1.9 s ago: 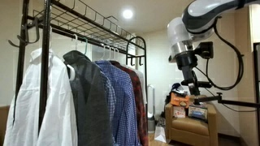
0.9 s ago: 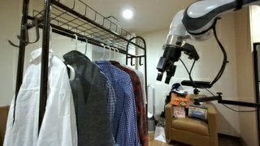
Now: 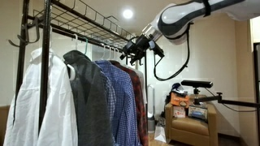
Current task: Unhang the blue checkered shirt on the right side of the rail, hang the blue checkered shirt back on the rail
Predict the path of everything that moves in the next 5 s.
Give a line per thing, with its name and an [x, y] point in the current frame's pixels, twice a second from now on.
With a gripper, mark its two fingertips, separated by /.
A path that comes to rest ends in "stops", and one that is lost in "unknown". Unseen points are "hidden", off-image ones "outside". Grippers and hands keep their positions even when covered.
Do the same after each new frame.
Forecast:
gripper: [130, 63]/[121, 59] [128, 60]/[119, 56] [117, 55]/[108, 50] [109, 57]/[99, 54] [106, 59]/[96, 57] [103, 59]/[98, 58] [107, 62]/[99, 61] [103, 64]/[95, 62] [104, 65]/[96, 62] [103, 64]/[95, 61] [103, 65]/[98, 64]

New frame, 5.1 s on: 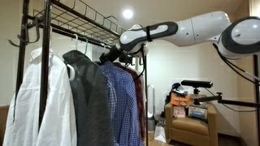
blue checkered shirt on hanger: [118, 104] [120, 104] [120, 104] [120, 104] [120, 101] [124, 98] [124, 101] [125, 106] [130, 109] [130, 109] [130, 107]
gripper: [103, 65]/[99, 65] [103, 66]/[102, 66] [103, 66]/[102, 66] [103, 66]/[102, 66] [105, 59]/[104, 59] [109, 54]/[108, 54] [108, 58]/[107, 57] [110, 71]/[109, 71] [116, 76]/[115, 76] [116, 78]/[115, 77] [120, 80]/[119, 80]

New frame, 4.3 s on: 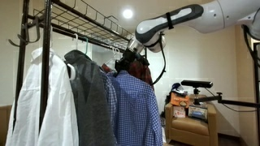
blue checkered shirt on hanger: [131, 109] [130, 107] [129, 105] [128, 103] [126, 104] [128, 103] [122, 102] [106, 104] [103, 106] [105, 107] [105, 109]
gripper: [116, 77]/[115, 77] [119, 81]/[118, 81] [121, 74]/[120, 74] [118, 62]/[118, 61] [117, 64]/[116, 64] [115, 66]/[114, 65] [108, 58]/[108, 58] [96, 67]/[95, 67] [95, 67]/[94, 67] [97, 68]/[96, 68] [98, 73]/[97, 72]

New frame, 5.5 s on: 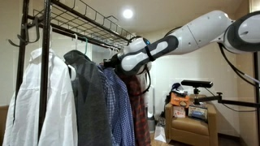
blue checkered shirt on hanger: [112, 107] [109, 104] [106, 101] [104, 102] [102, 104] [103, 104] [114, 104] [120, 104] [116, 104] stops
gripper: [104, 69]/[103, 69] [103, 61]/[102, 61] [99, 56]/[98, 56] [92, 64]/[91, 64] [92, 67]/[87, 66] [97, 66]/[87, 63] [113, 53]/[103, 49] [123, 56]/[114, 52] [136, 74]/[126, 72] [154, 88]/[146, 89] [155, 103]/[152, 104]

